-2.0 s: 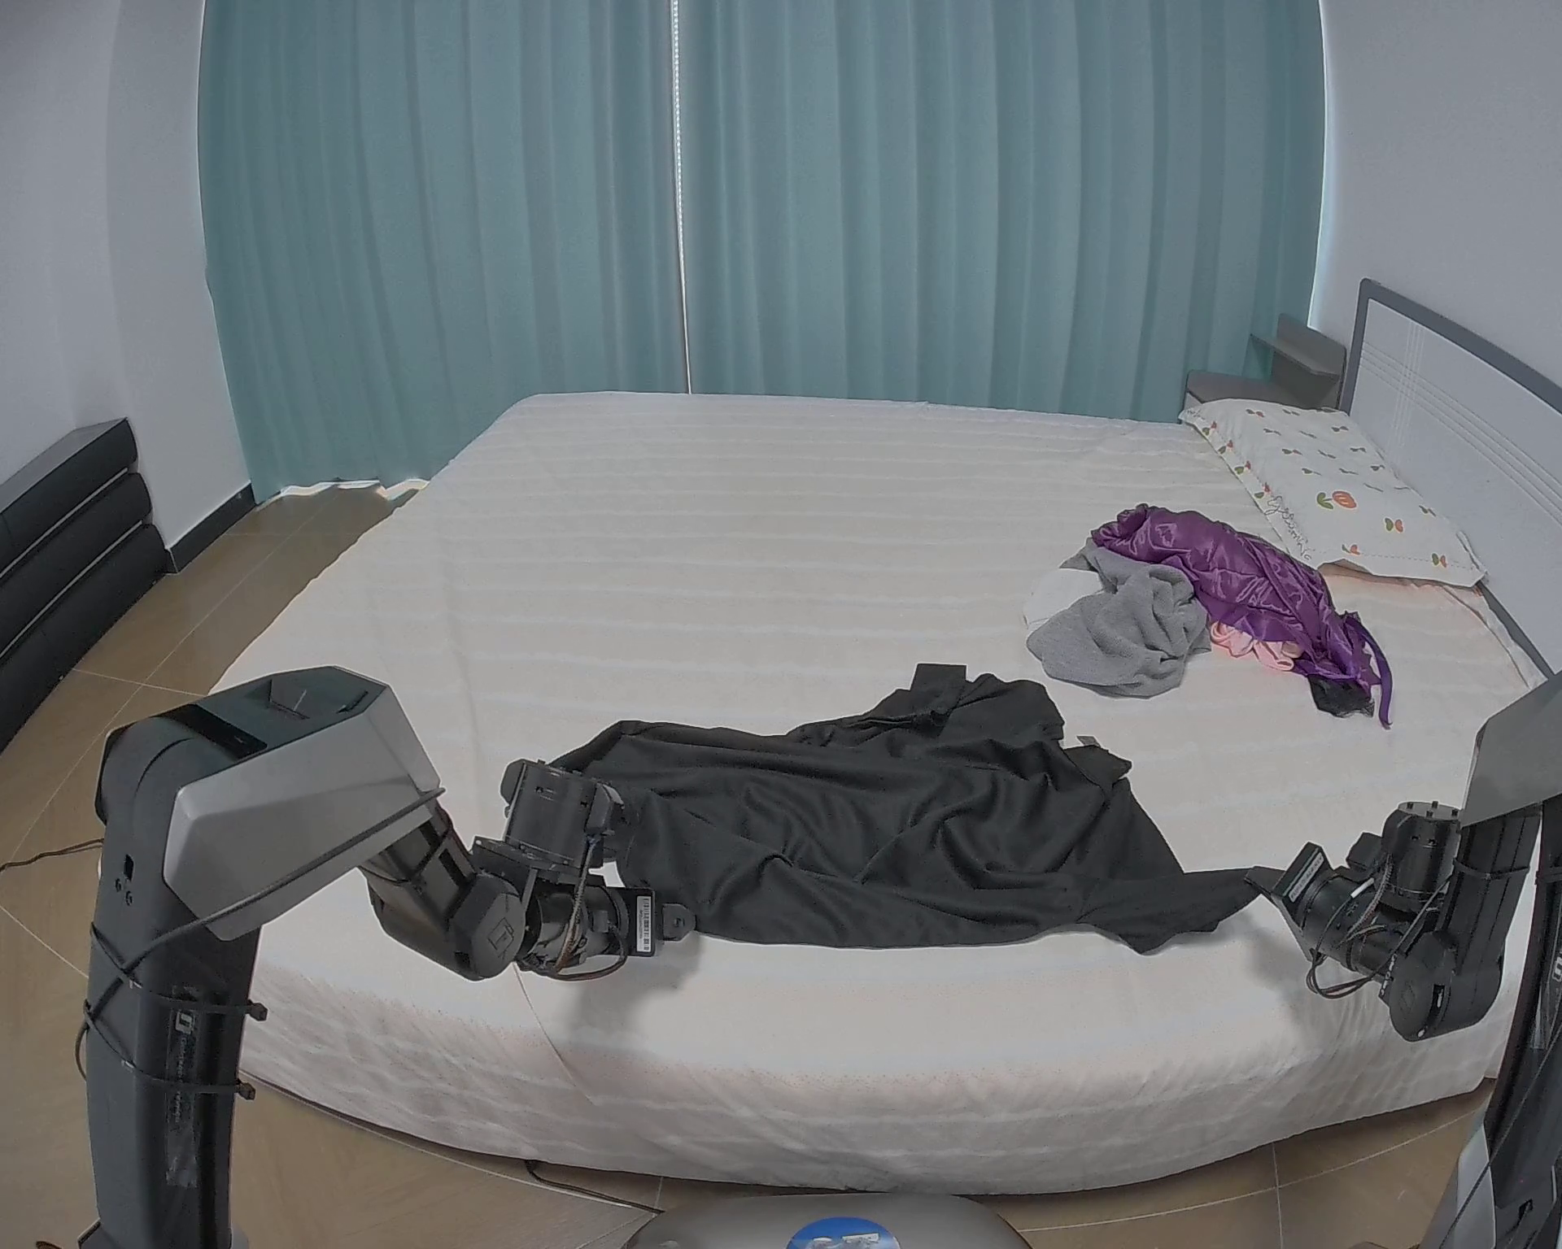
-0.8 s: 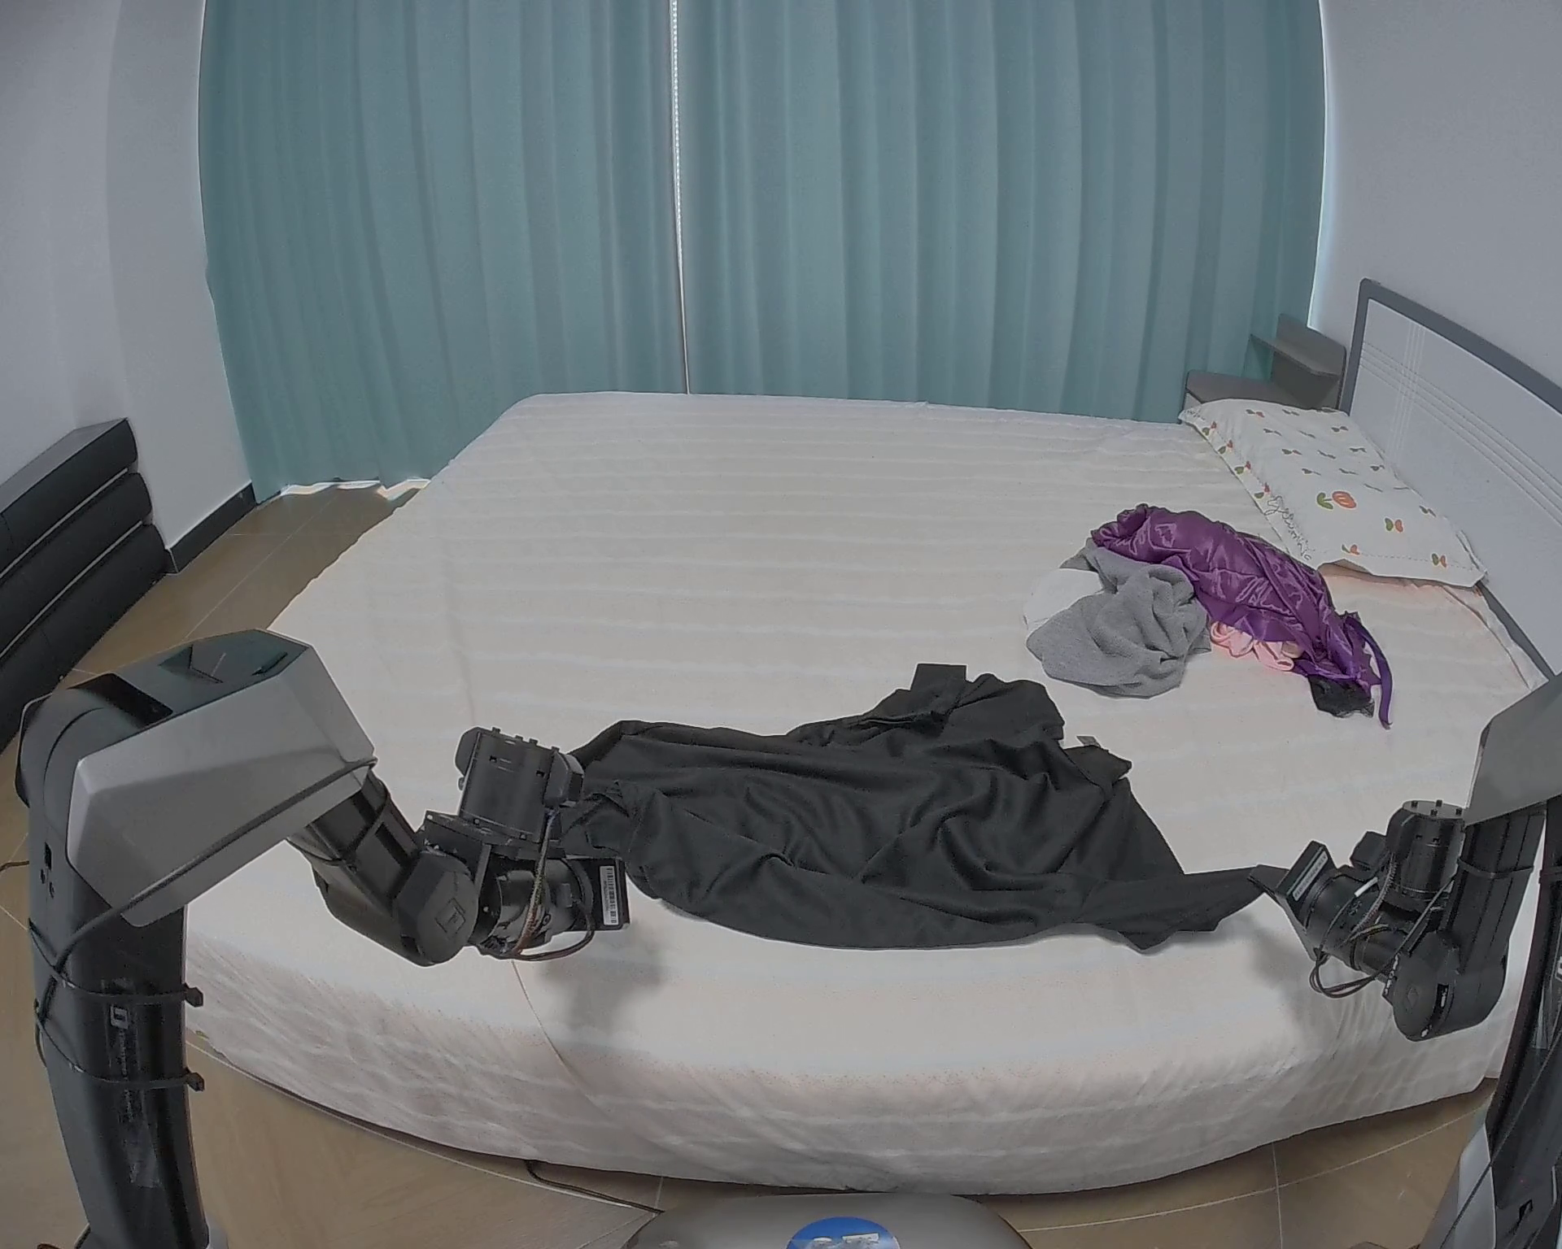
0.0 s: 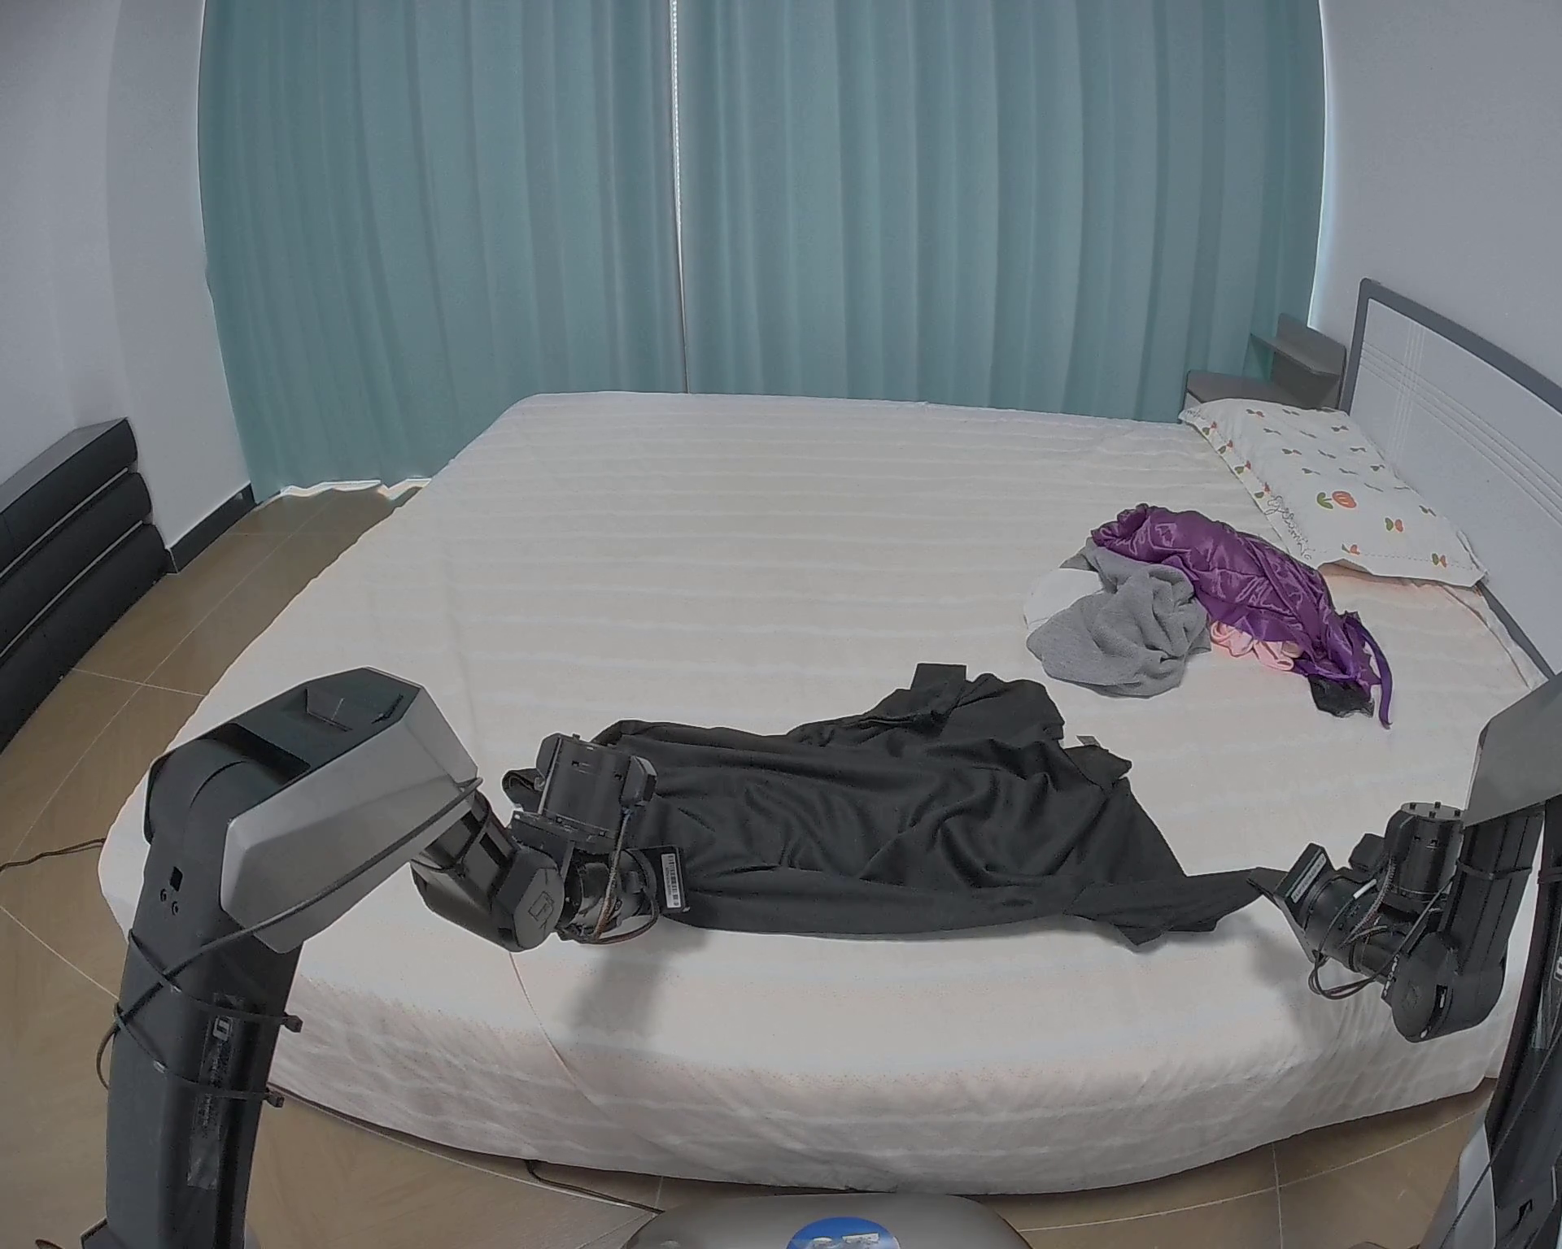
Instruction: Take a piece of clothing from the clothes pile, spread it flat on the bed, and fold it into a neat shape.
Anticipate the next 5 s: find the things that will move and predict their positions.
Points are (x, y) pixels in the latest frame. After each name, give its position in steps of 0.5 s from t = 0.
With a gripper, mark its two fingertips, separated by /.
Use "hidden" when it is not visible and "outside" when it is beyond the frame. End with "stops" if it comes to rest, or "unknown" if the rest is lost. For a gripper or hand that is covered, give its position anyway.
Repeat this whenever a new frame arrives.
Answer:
black T-shirt: (883, 820) (879, 834) (865, 874) (846, 899) (843, 903) (844, 903) (845, 903) (849, 908) (853, 912) (858, 965) (871, 984)
robot's left gripper: (646, 876)/(653, 876) (582, 911)/(590, 911) (526, 992)/(534, 993) (512, 1046)/(544, 1050) (491, 1002)/(605, 986) (491, 966)/(592, 924) (490, 972)/(590, 930) (488, 969)/(584, 922) (488, 944)/(576, 884) (487, 939)/(573, 878) (473, 940)/(556, 877)
robot's right gripper: (1255, 877)/(1257, 881) (1261, 891)/(1264, 895) (1251, 992)/(1255, 995) (1172, 1043)/(1215, 1052) (1138, 941)/(1201, 966) (1143, 939)/(1170, 950) (1201, 970)/(1204, 972) (1222, 1004)/(1235, 1009) (1204, 905)/(1258, 956) (1192, 898)/(1245, 949) (1185, 910)/(1239, 960)

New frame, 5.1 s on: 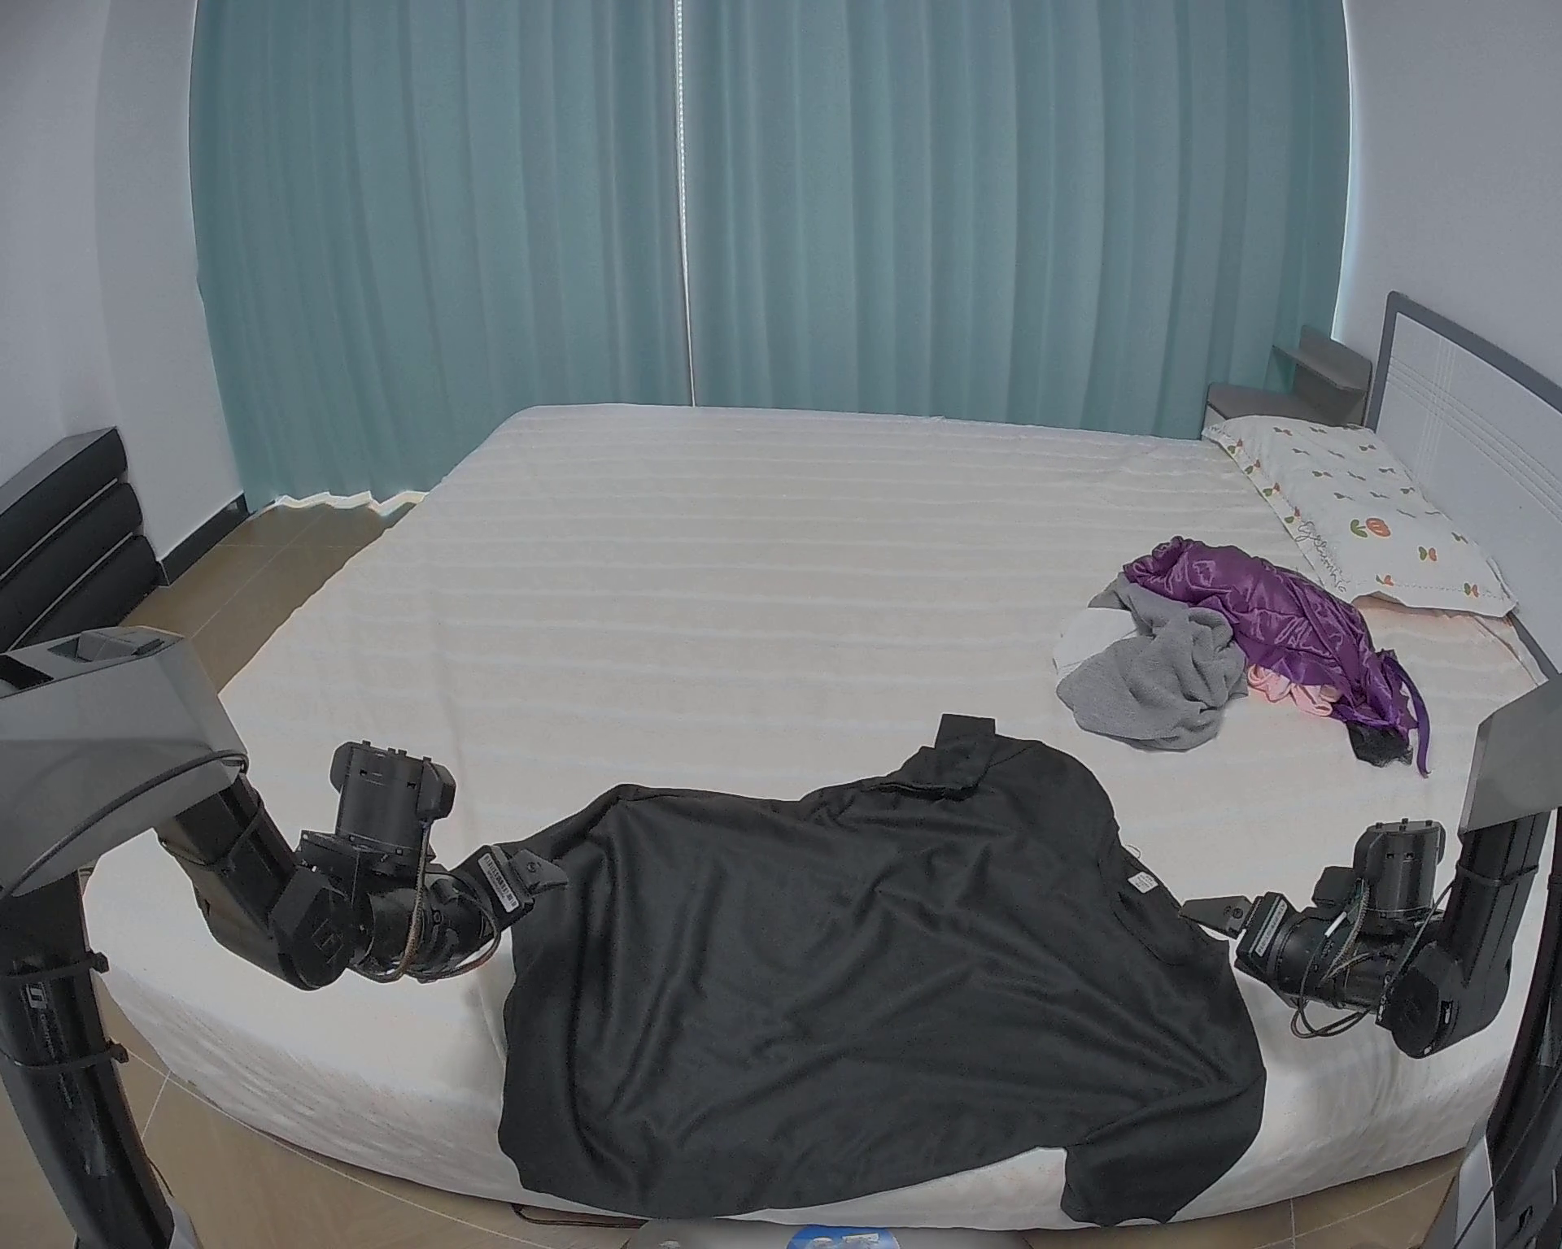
black T-shirt: (874, 986) (893, 986) (893, 986) (893, 986) (891, 985) (888, 983) (887, 982) (886, 981) (886, 981) (886, 981) (882, 941)
robot's left gripper: (472, 939)/(555, 876) (514, 870)/(596, 807) (552, 867)/(637, 811) (538, 859)/(617, 809) (554, 799)/(558, 796) (494, 802)/(552, 756) (512, 830)/(566, 797) (524, 802)/(528, 799) (516, 781)/(521, 778) (514, 778)/(518, 775) (503, 690)/(507, 687)
robot's right gripper: (1184, 912)/(1237, 962) (1174, 905)/(1225, 959) (1169, 907)/(1220, 961) (1166, 911)/(1218, 965) (1159, 878)/(1210, 932) (1120, 852)/(1172, 903) (1119, 844)/(1170, 895) (1093, 741)/(1146, 794) (1054, 721)/(1114, 761) (1071, 759)/(1075, 761) (1141, 694)/(1144, 697)

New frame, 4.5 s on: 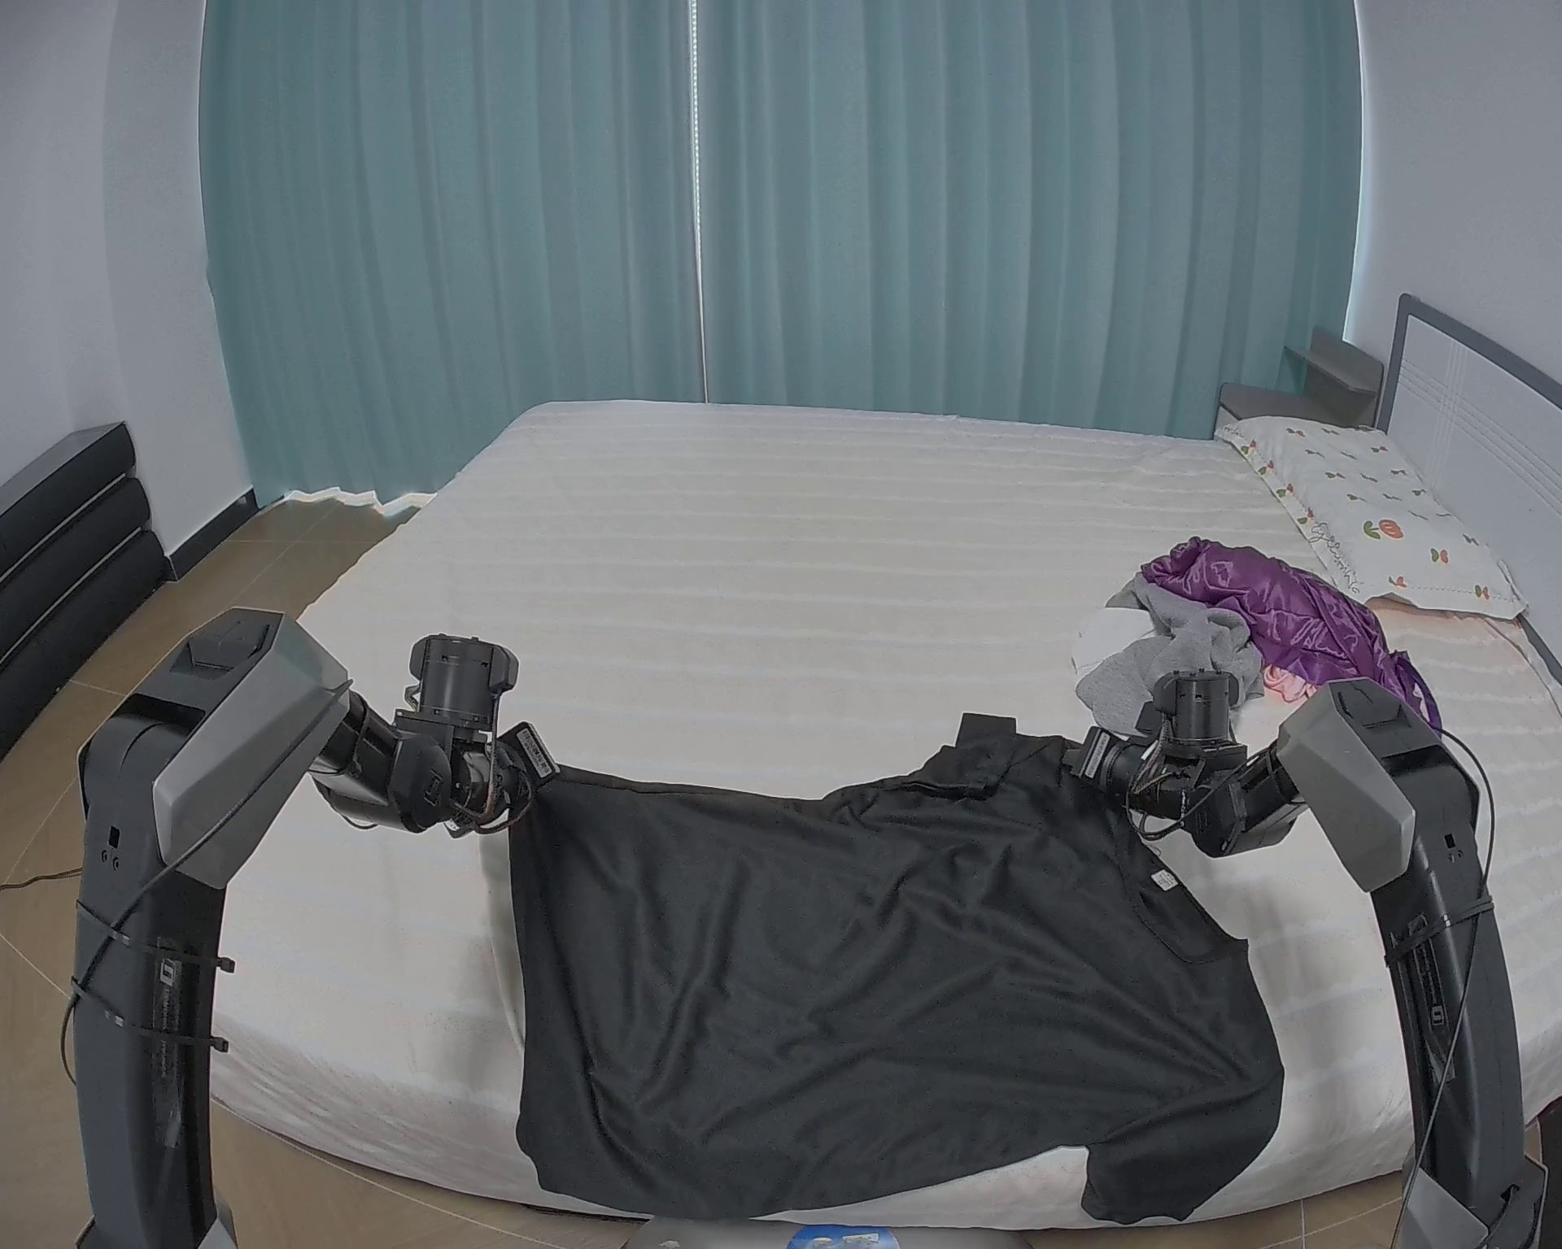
black T-shirt: (886, 981) (882, 941) (879, 912) (879, 924) (879, 932) (879, 932) (879, 932) (879, 910) (879, 883) (864, 886) (849, 888)
robot's left gripper: (514, 778)/(518, 775) (503, 690)/(507, 687) (510, 678)/(514, 676) (528, 721)/(532, 718) (500, 755)/(571, 709) (477, 785)/(551, 726) (472, 899)/(550, 827) (486, 949)/(557, 870) (493, 977)/(560, 896) (491, 987)/(560, 907) (448, 1030)/(519, 953)
robot's right gripper: (1071, 759)/(1075, 761) (1141, 694)/(1144, 697) (1155, 682)/(1159, 685) (1140, 712)/(1144, 715) (1113, 705)/(1166, 754) (1146, 736)/(1196, 795) (1187, 841)/(1232, 908) (1182, 914)/(1216, 991) (1177, 931)/(1211, 1007) stops

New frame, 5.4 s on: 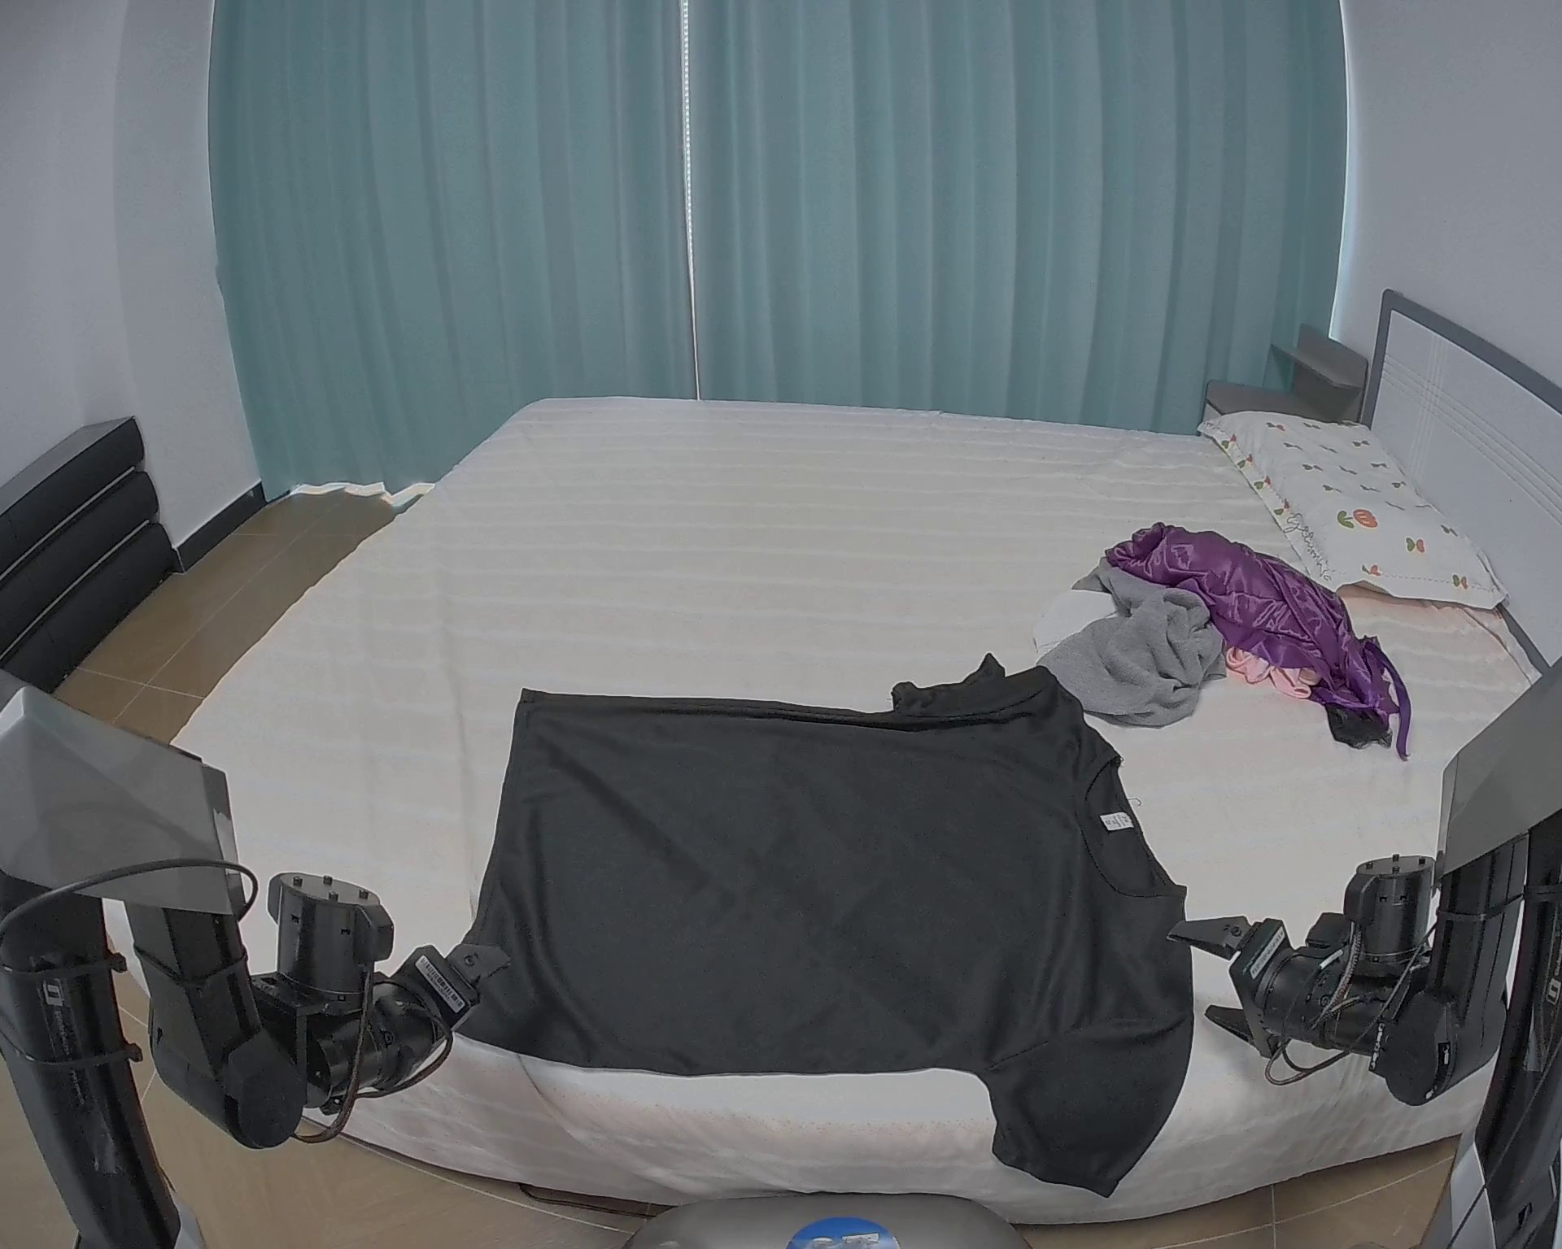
robot's left gripper: (430, 1029)/(499, 958) (425, 1043)/(500, 981) (450, 1017)/(473, 999) (443, 1022)/(448, 1019) (434, 1035)/(439, 1032) (430, 1035)/(434, 1032) (430, 1037)/(434, 1034) (430, 1037)/(434, 1034) (431, 1036)/(435, 1033) stops
robot's right gripper: (1176, 934)/(1211, 1010) (1176, 935)/(1211, 1011) (1176, 936)/(1211, 1011) (1176, 935)/(1212, 1011) (1179, 934)/(1216, 1009) (1165, 962)/(1220, 1016) (1170, 1005)/(1181, 1013) (1199, 1034)/(1203, 1036) (1200, 1012)/(1204, 1014) (1181, 931)/(1185, 933) (1155, 925)/(1211, 969)

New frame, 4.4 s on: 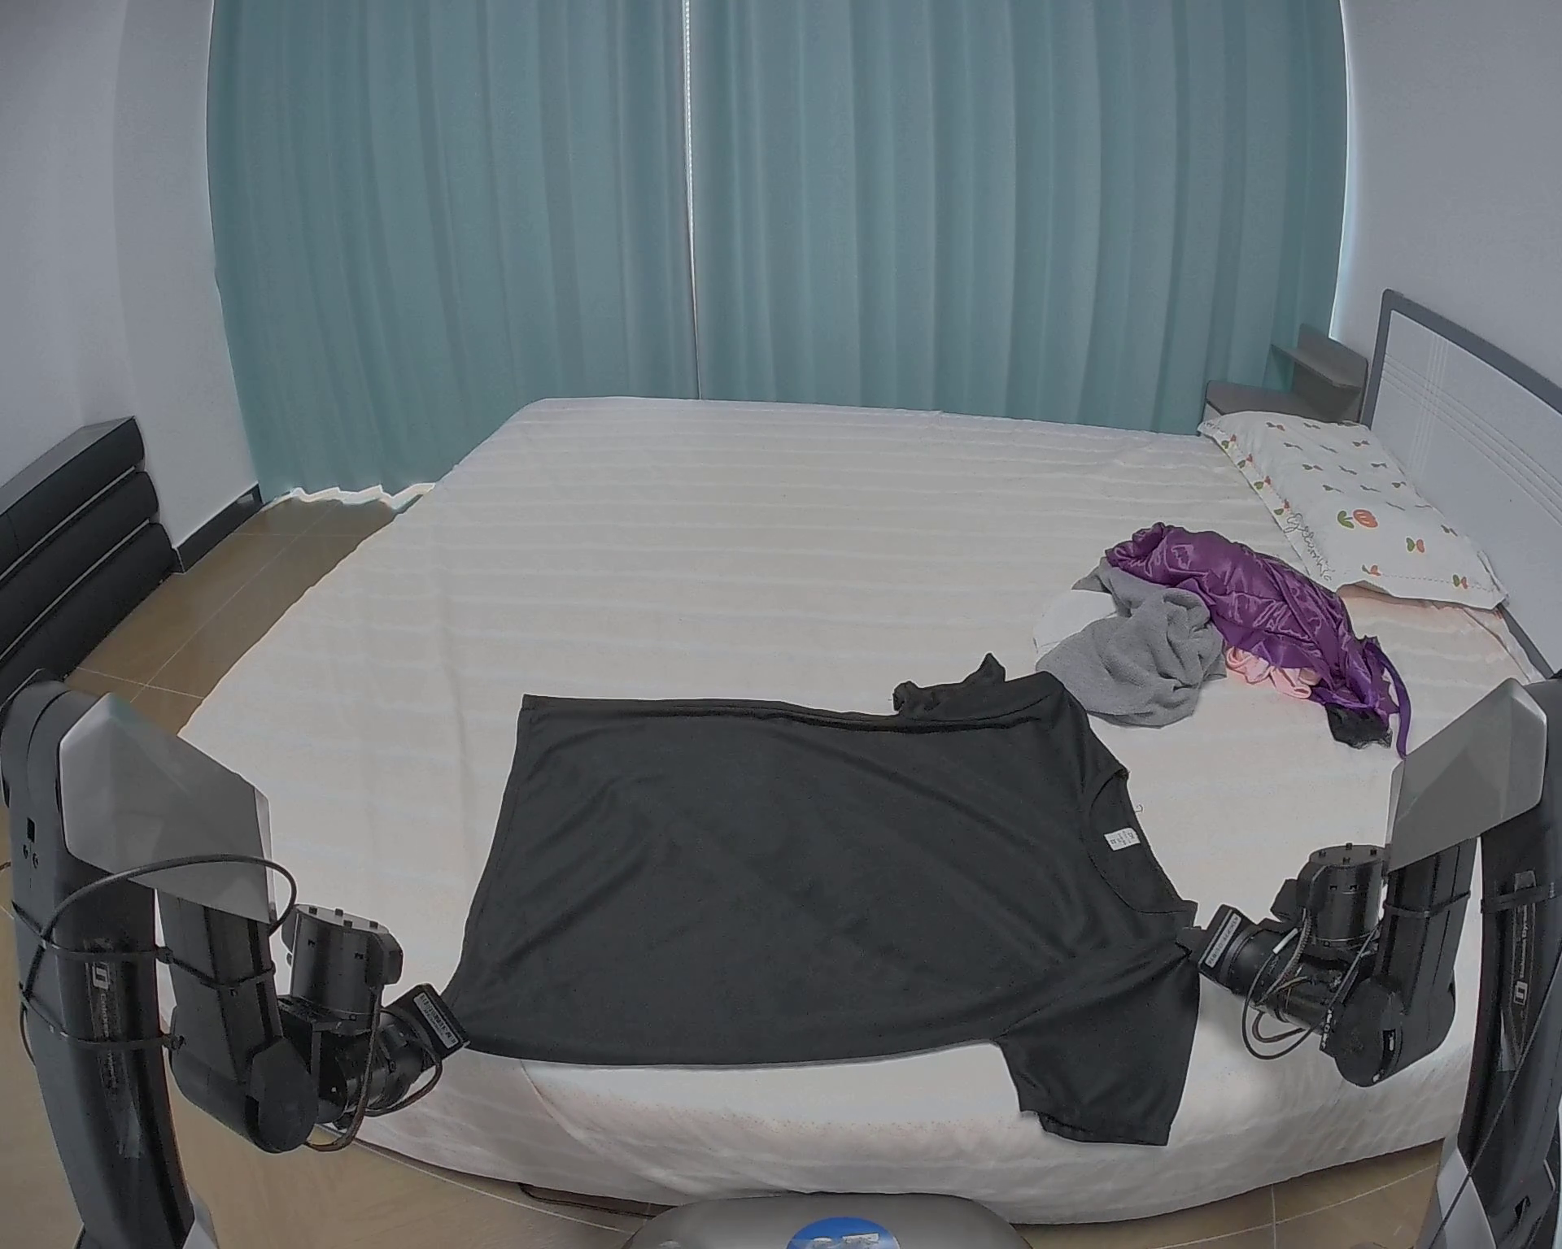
black T-shirt: (840, 888) (840, 888) (840, 888) (840, 888) (840, 888) (844, 888) (844, 905) (846, 927) (849, 954) (855, 975) (859, 971)
robot's left gripper: (433, 1028)/(438, 1025) (434, 1024)/(439, 1021) (435, 1025)/(439, 1022) (435, 1025)/(439, 1022) (436, 1025)/(440, 1022) (434, 1028)/(438, 1026) (423, 1032)/(428, 1030) (412, 1059)/(417, 1057) (400, 1103)/(406, 1102) (392, 1147)/(398, 1147) (399, 1123)/(406, 1123)
robot's right gripper: (1187, 936)/(1190, 938) (1159, 917)/(1207, 954) (1149, 1004)/(1211, 1029) (1120, 1020)/(1186, 1041) (1166, 1038)/(1170, 1040) (1205, 1029)/(1208, 1031) (1222, 1088)/(1225, 1089) (1241, 1112)/(1245, 1113) (1253, 1137)/(1257, 1136) (1271, 1163)/(1275, 1161) (1279, 1140)/(1283, 1138)

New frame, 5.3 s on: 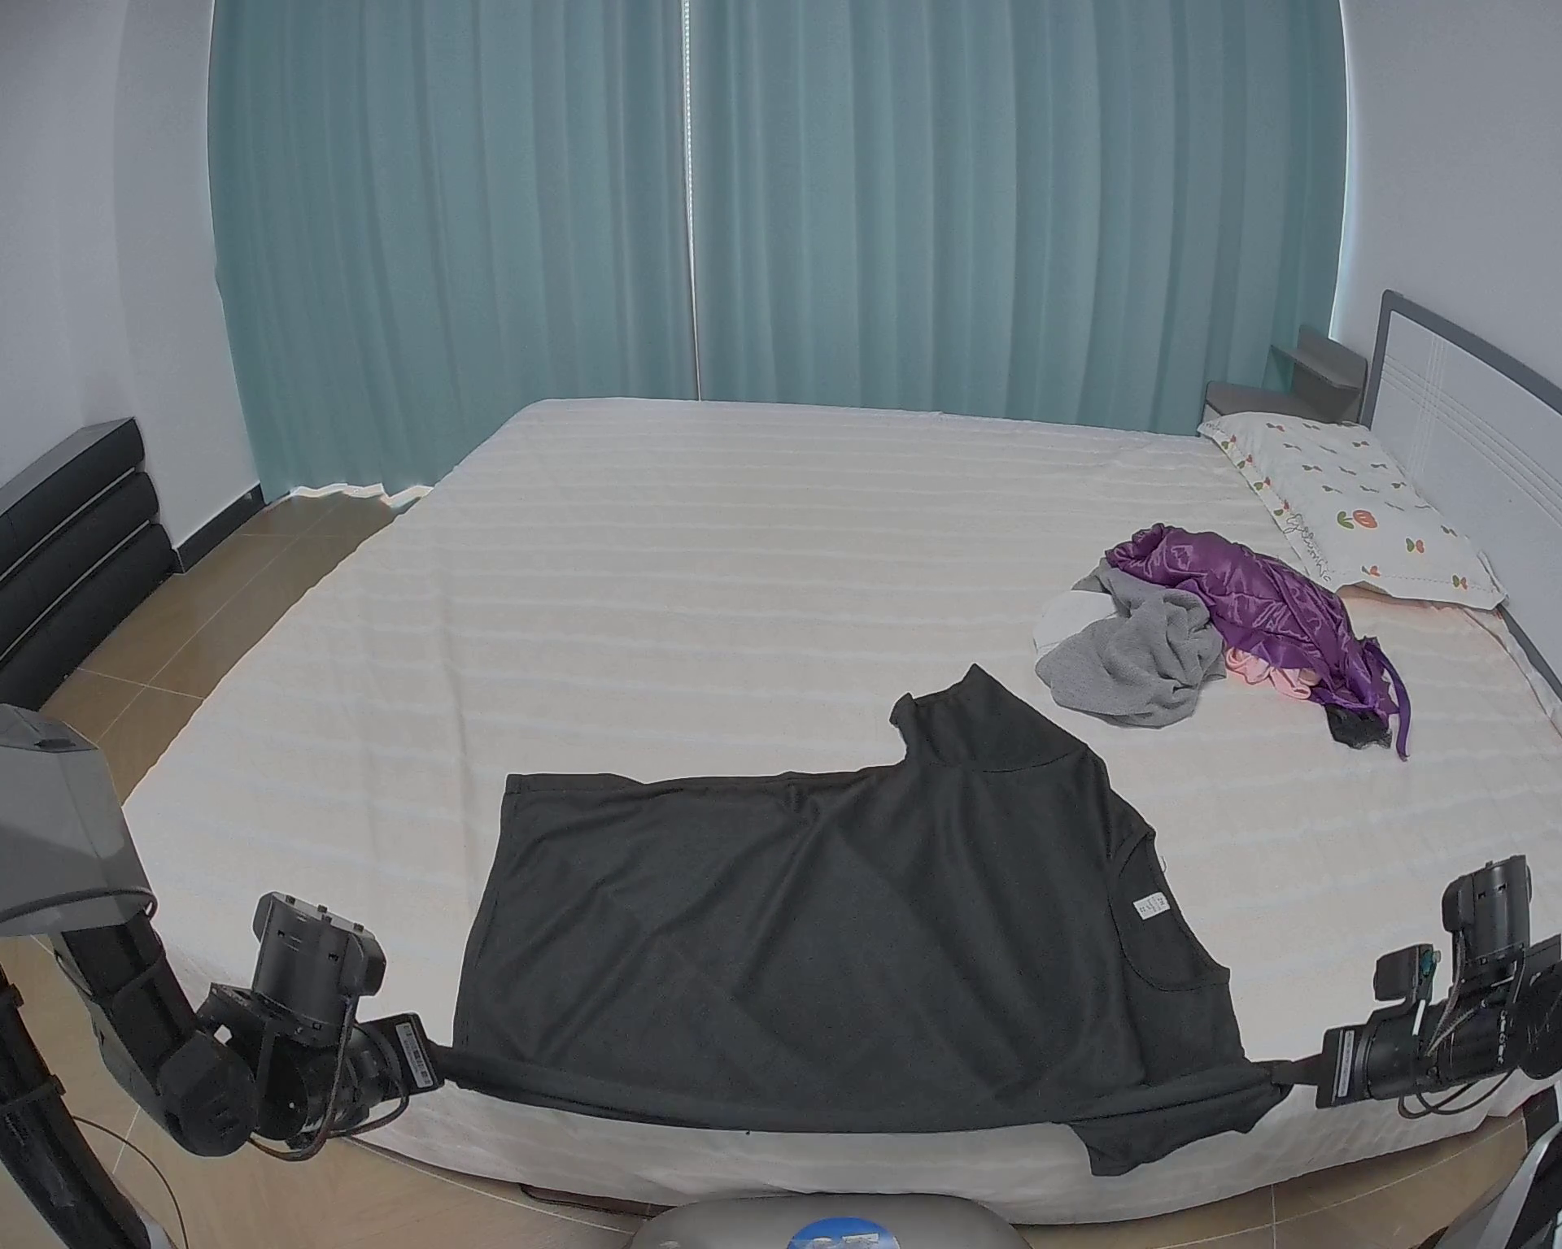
robot's left gripper: (395, 1048)/(401, 1046) (387, 990)/(393, 988) (388, 993)/(394, 991) (418, 961)/(424, 959) (442, 949)/(447, 947) (429, 963)/(497, 936) (406, 954)/(492, 899) (405, 960)/(482, 894) (413, 940)/(485, 871) (460, 825)/(527, 754) (471, 815)/(541, 764)
robot's right gripper: (1279, 1073)/(1283, 1073) (1268, 1024)/(1272, 1024) (1274, 1018)/(1278, 1018) (1243, 954)/(1247, 954) (1205, 926)/(1209, 927) (1172, 930)/(1211, 938) (1161, 892)/(1225, 937) (1147, 881)/(1198, 945) (1144, 881)/(1190, 951) (1153, 860)/(1189, 937) (1141, 877)/(1180, 952)

